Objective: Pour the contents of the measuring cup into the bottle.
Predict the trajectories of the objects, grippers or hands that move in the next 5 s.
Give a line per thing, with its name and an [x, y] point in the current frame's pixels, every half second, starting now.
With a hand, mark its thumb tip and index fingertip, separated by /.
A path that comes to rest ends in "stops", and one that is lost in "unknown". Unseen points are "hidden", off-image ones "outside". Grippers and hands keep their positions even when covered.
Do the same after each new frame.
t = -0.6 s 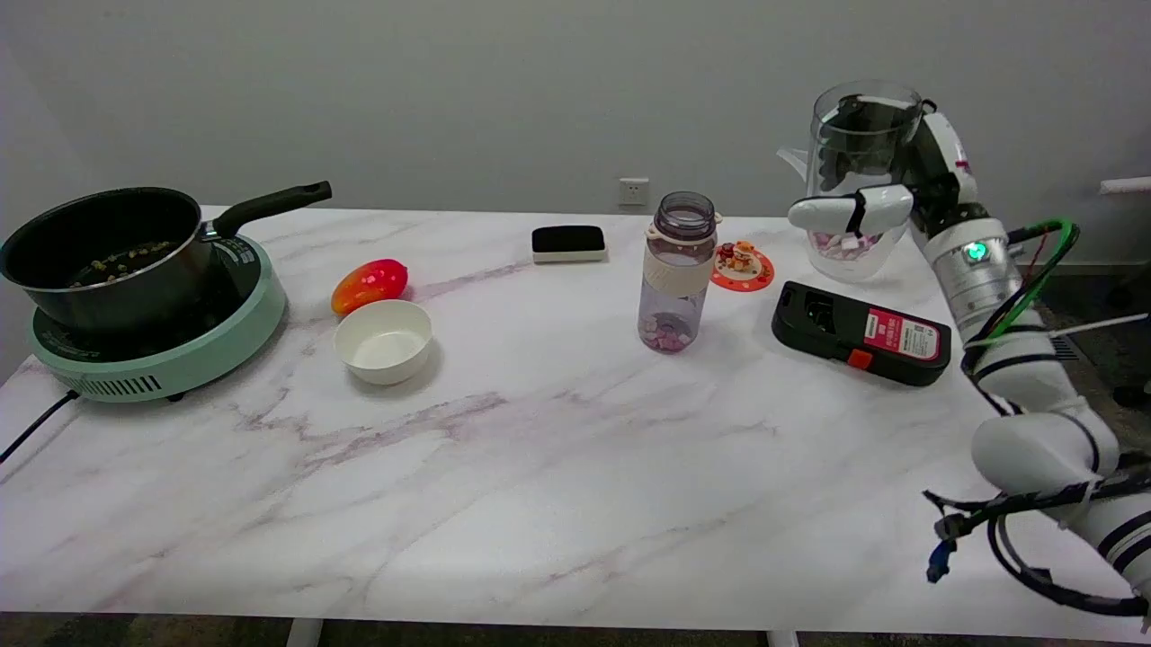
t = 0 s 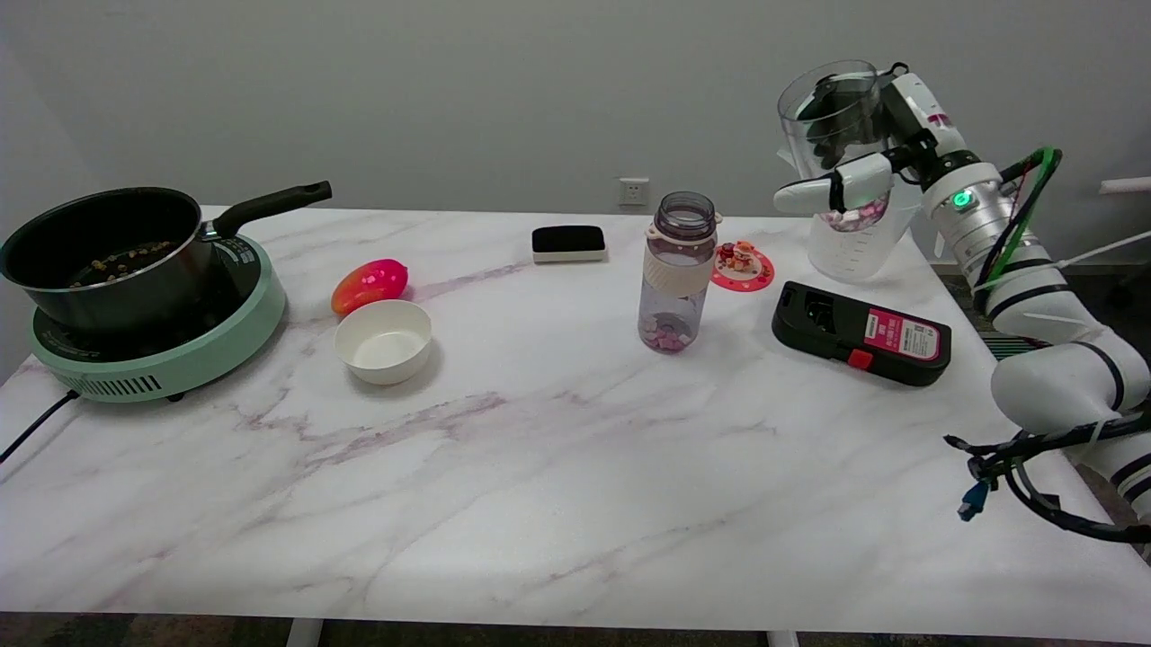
clear plastic measuring cup: [840, 146] [816, 153] [793, 161] [776, 165] [770, 164] [766, 164] [761, 163] [758, 157] [755, 154] stops
right robot hand: [777, 199]/[800, 111] [762, 214]/[777, 121] [746, 229]/[755, 131] [738, 237]/[738, 139] [741, 236]/[735, 141] [743, 237]/[732, 143] [743, 234]/[727, 142] [743, 228]/[723, 138] stops

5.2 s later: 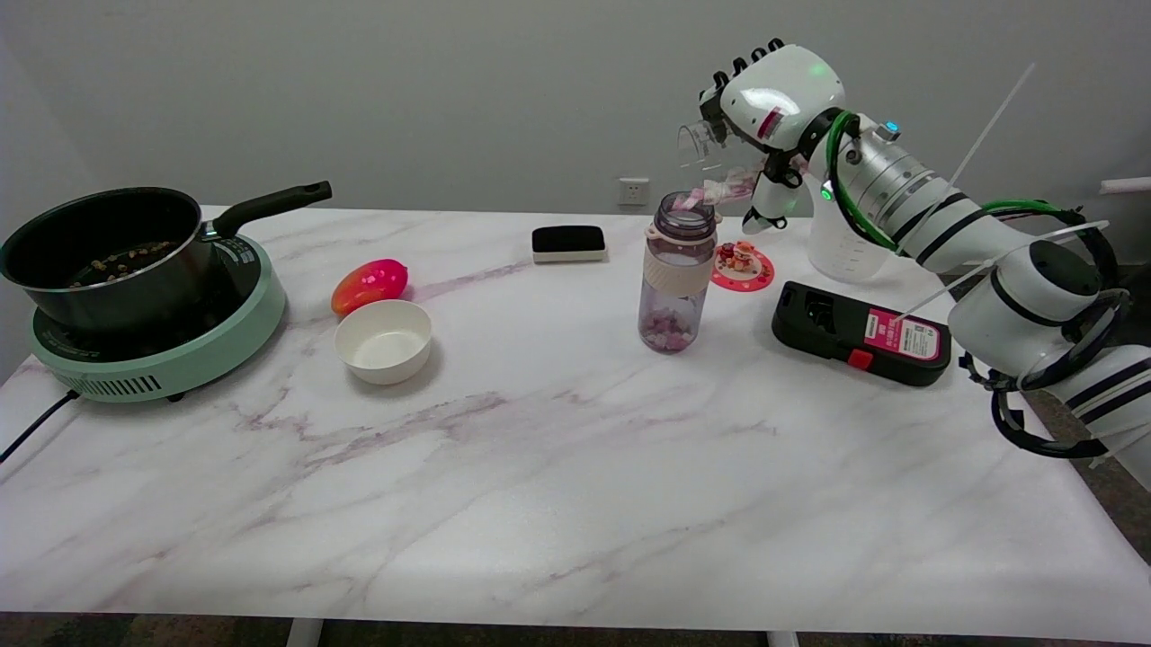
clear plastic measuring cup: [748, 153] [748, 153] [750, 149] [752, 146] [753, 143] [754, 142] [755, 142] [753, 141] [744, 137] [728, 135] [727, 141]
right robot hand: [748, 228]/[714, 138] [748, 228]/[716, 138] [754, 225]/[721, 135] [757, 223]/[723, 131] [760, 220]/[724, 129] [762, 220]/[725, 128] [763, 221]/[725, 128] [763, 220]/[724, 126] [756, 218]/[714, 124] [743, 219]/[696, 122] [744, 218]/[693, 127]

